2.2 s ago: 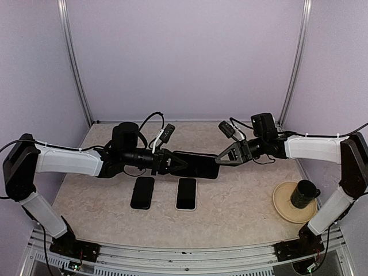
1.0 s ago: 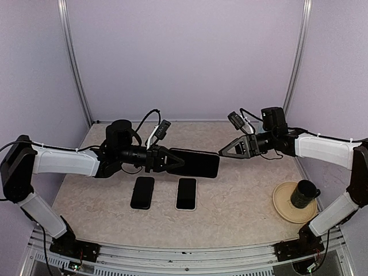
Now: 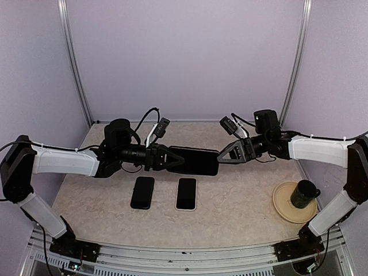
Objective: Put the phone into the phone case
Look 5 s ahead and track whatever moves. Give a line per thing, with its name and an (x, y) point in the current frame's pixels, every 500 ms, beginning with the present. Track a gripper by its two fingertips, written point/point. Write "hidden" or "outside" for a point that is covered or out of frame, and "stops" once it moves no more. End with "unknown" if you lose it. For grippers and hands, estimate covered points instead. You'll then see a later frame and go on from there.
black phone in black case: (193, 161) (193, 160) (193, 160) (192, 162) (190, 166) (190, 163) (190, 158) (189, 158) (188, 160) (189, 165) (190, 169)
robot's left gripper: (184, 160)/(183, 161) (184, 161)/(184, 162) (184, 160)/(184, 160) (183, 162)/(183, 162) (179, 168)/(180, 169) (180, 162)/(180, 162) (181, 160)/(181, 160) (180, 160)/(180, 160) (179, 161)/(180, 161) (180, 166)/(180, 166) (180, 170)/(181, 170)
robot's right gripper: (218, 160)/(215, 161) (216, 160)/(215, 160) (215, 158)/(214, 158) (215, 159)/(213, 160) (210, 170)/(209, 171) (212, 172)/(211, 173) (212, 166)/(212, 167) (211, 165)/(211, 165) (210, 165)/(210, 166) (210, 163)/(211, 164) (207, 167)/(207, 168)

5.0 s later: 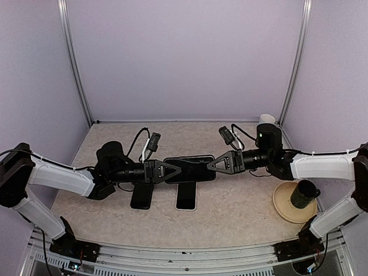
black phone in black case: (190, 169) (190, 171) (193, 178) (193, 183) (193, 184) (193, 189) (187, 196) (187, 199) (188, 201) stops
robot's left gripper: (181, 170)/(181, 170) (180, 172)/(180, 172) (183, 179)/(184, 179) (182, 183)/(182, 184) (182, 184)/(182, 185) (182, 187)/(182, 189) (177, 196)/(178, 197) (179, 199)/(180, 201) stops
robot's right gripper: (207, 167)/(207, 167) (207, 169)/(207, 169) (204, 177)/(204, 176) (206, 182)/(205, 182) (205, 178)/(204, 180) (205, 174)/(203, 178) (196, 175)/(196, 174) (193, 185)/(194, 181) (188, 193)/(190, 189) (190, 193)/(190, 192) (192, 187)/(192, 183)

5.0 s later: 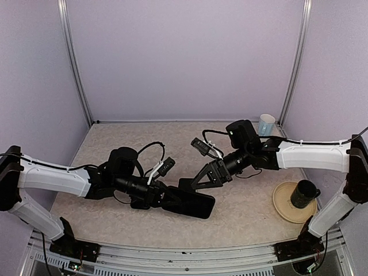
black phone in black case: (189, 202) (190, 201) (189, 197) (189, 193) (191, 192) (191, 193) stops
robot's left gripper: (179, 200)/(180, 202) (180, 200)/(181, 201) (181, 195)/(182, 195) (181, 189)/(182, 189) (183, 190)/(184, 190) (184, 193)/(185, 193) stops
robot's right gripper: (193, 187)/(192, 185) (191, 198)/(196, 177) (190, 209)/(198, 182) (191, 206)/(201, 180) (189, 204)/(198, 179) (191, 211)/(197, 187) (189, 209)/(195, 183) (185, 208)/(192, 182) (183, 208)/(189, 185) (182, 210)/(189, 183) (181, 207)/(188, 183)

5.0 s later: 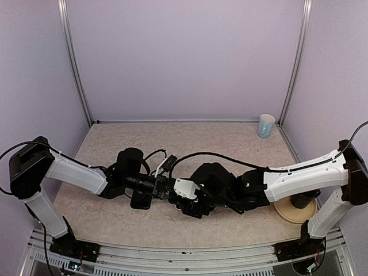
black phone in black case: (192, 195) (192, 195) (196, 194) (208, 188) (218, 184) (223, 187) (227, 190) (226, 194) stops
robot's left gripper: (185, 195)/(185, 194) (184, 195)/(185, 194) (174, 190)/(178, 188) (163, 183)/(170, 181) (158, 183)/(165, 181) (156, 181)/(164, 179) stops
robot's right gripper: (181, 207)/(188, 183) (181, 206)/(187, 185) (185, 201)/(194, 181) (197, 186)/(212, 173) (206, 177)/(225, 172) (219, 179)/(237, 179) (217, 182)/(235, 182) (216, 186)/(234, 186) (216, 187)/(234, 187) (215, 187)/(235, 188) (214, 185)/(236, 186)

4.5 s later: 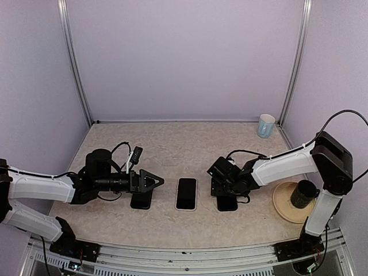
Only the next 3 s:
robot's left gripper: (154, 183)/(163, 181) (153, 182)/(162, 181) (146, 177)/(157, 176) (139, 172)/(151, 171) (124, 159)/(140, 157) (103, 147)/(120, 144) (88, 143)/(105, 140)
robot's right gripper: (215, 187)/(235, 188) (214, 185)/(236, 186) (216, 175)/(240, 174) (218, 166)/(240, 162) (233, 159)/(254, 154) (240, 156)/(261, 151) (241, 158)/(262, 151)

